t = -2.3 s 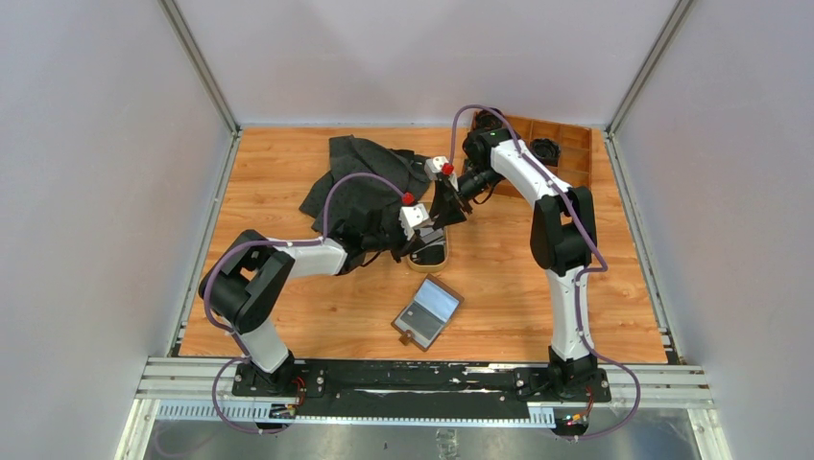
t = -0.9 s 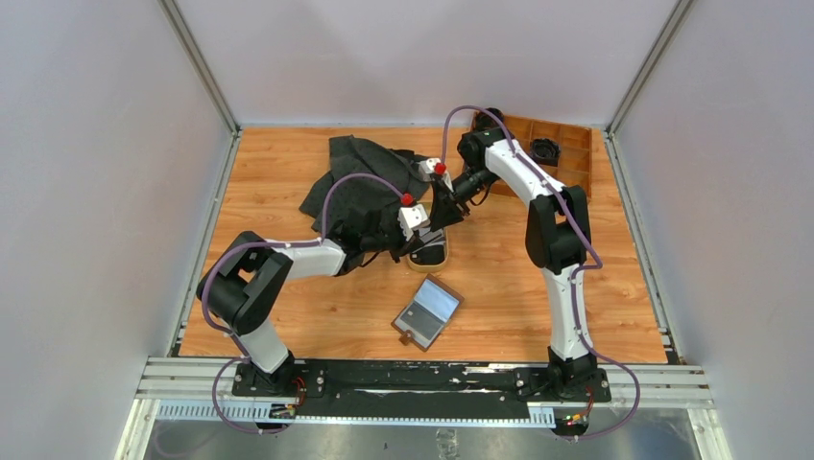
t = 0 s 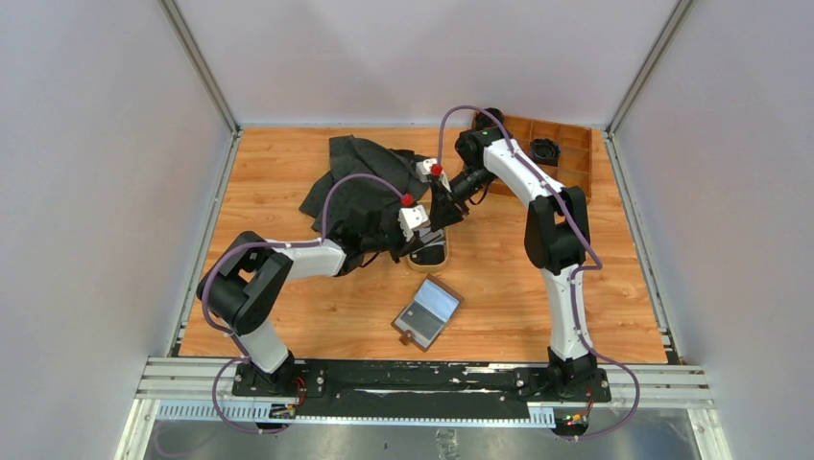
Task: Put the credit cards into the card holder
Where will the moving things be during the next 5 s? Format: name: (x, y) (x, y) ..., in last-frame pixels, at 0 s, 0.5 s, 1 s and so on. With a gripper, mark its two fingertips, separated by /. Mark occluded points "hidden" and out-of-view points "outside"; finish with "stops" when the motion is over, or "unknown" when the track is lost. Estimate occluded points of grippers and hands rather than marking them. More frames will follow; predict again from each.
black credit card: (430, 253) (430, 253) (430, 253) (430, 253) (430, 253) (430, 253) (430, 253) (429, 248) (429, 242) (431, 231) (433, 228)

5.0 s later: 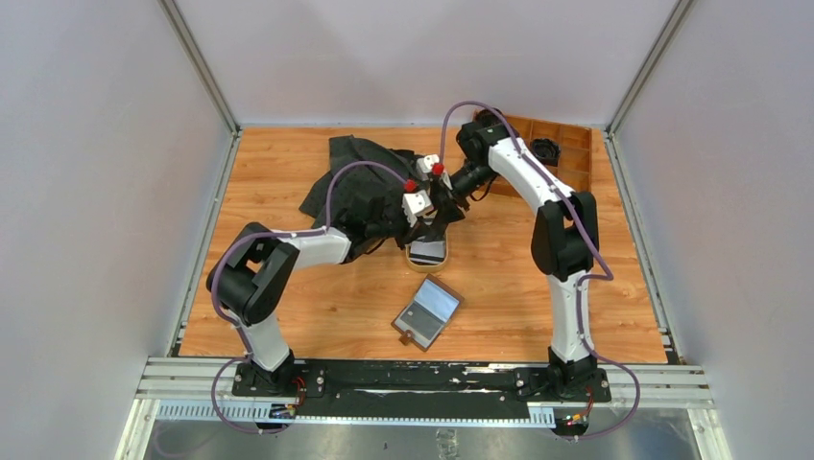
black credit card: (432, 229) (436, 221) (440, 255) (443, 280) (446, 280) (447, 280) (443, 287) (436, 297) stops
robot's left gripper: (430, 232)/(430, 232) (429, 222)/(429, 222) (431, 258)/(431, 258) (432, 281)/(432, 281) (437, 280)/(437, 280) (437, 282)/(437, 282) (406, 267)/(417, 284) (385, 285)/(398, 292) (389, 307)/(404, 310) (391, 314)/(405, 317) (390, 321)/(404, 319)
robot's right gripper: (433, 227)/(427, 215) (470, 212)/(467, 191) (472, 252)/(471, 231) (464, 265)/(465, 244) (449, 272)/(448, 261) (447, 267)/(447, 267) (447, 274)/(447, 274) (435, 283)/(435, 283) stops

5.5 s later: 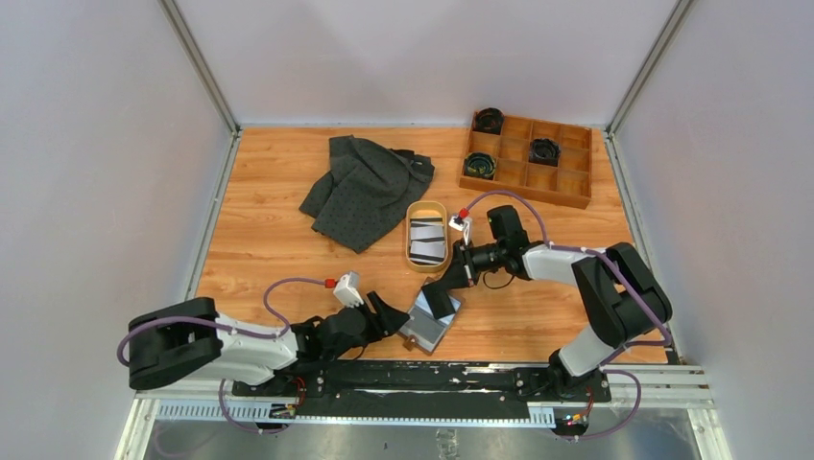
black credit card: (438, 300) (438, 300) (438, 299) (443, 296) (445, 296) (446, 297) (448, 294) (448, 297) stops
open brown card holder: (430, 316) (430, 316) (432, 317) (434, 317) (436, 318) (438, 318) (440, 317) (442, 317) (444, 319) (443, 318) (450, 319)
robot's left gripper: (394, 318)/(408, 314) (387, 322)/(404, 318) (404, 333)/(421, 324) (390, 317)/(405, 308) (378, 296)/(393, 291) (393, 327)/(414, 320) (405, 328)/(421, 320) (406, 324)/(418, 317) (404, 320)/(417, 313) (390, 320)/(407, 315) (407, 328)/(428, 322)
robot's right gripper: (436, 286)/(436, 286) (437, 286)/(437, 286) (437, 285)/(437, 285) (442, 286)/(442, 286) (446, 285)/(446, 285) (446, 285)/(446, 285) (449, 279)/(449, 279) (449, 283)/(449, 283) (453, 288)/(453, 288) (456, 274)/(456, 274) (455, 289)/(455, 289)

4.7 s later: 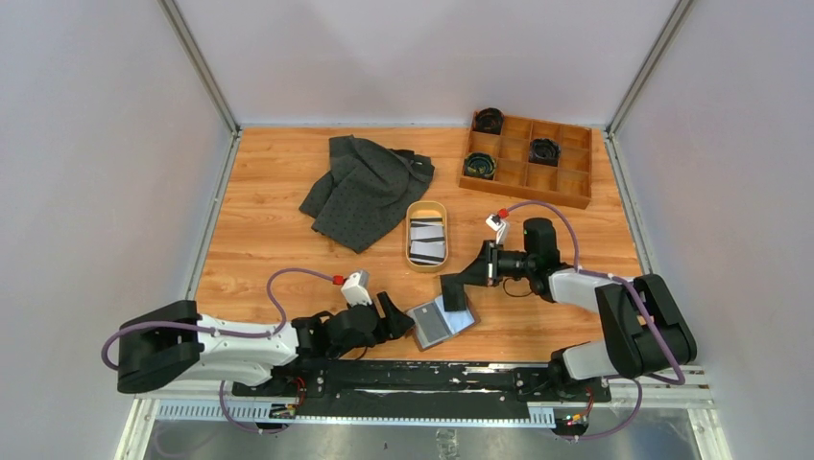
black credit card: (454, 292) (454, 304) (459, 307) (464, 313) (465, 317) (464, 319) stops
open brown card holder: (443, 318) (454, 319) stops
robot's left gripper: (393, 324)/(413, 319) (418, 329)/(438, 320) (419, 327)/(435, 318) (420, 325)/(436, 318) (421, 325)/(435, 318) (423, 324)/(434, 319) (426, 320)/(433, 317) (428, 316)/(437, 313) (416, 315)/(437, 310) (398, 322)/(428, 322) (405, 318)/(438, 317)
robot's right gripper: (455, 278)/(455, 278) (455, 289)/(455, 289) (459, 291)/(459, 291) (464, 298)/(464, 298) (465, 302)/(465, 302) (463, 302)/(463, 302) (463, 306)/(463, 306) (459, 305)/(459, 305) (454, 303)/(455, 303) (449, 303)/(453, 303) (448, 306)/(452, 306)

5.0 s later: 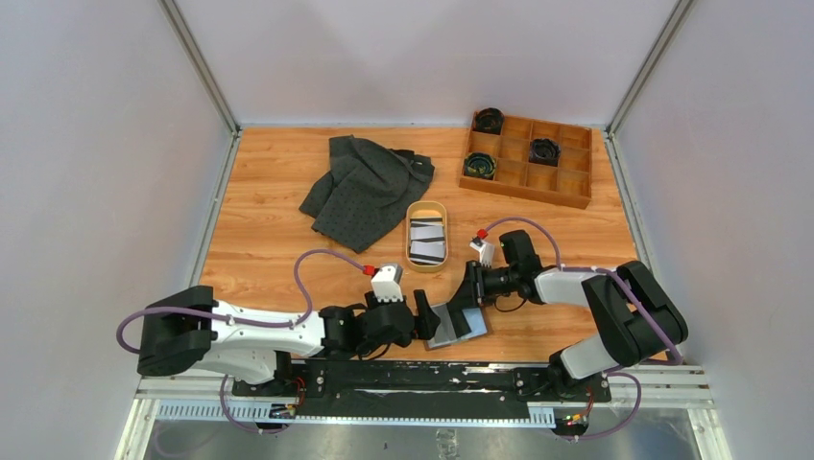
robot's left gripper: (405, 317)/(438, 317) (438, 313)/(459, 320) (473, 324)/(481, 327) (474, 323)/(482, 325) (475, 324)/(485, 325) (471, 326)/(480, 327) (462, 323)/(471, 324) (457, 317)/(467, 318) (423, 304)/(443, 310) (399, 307)/(422, 311) (404, 317)/(428, 320)

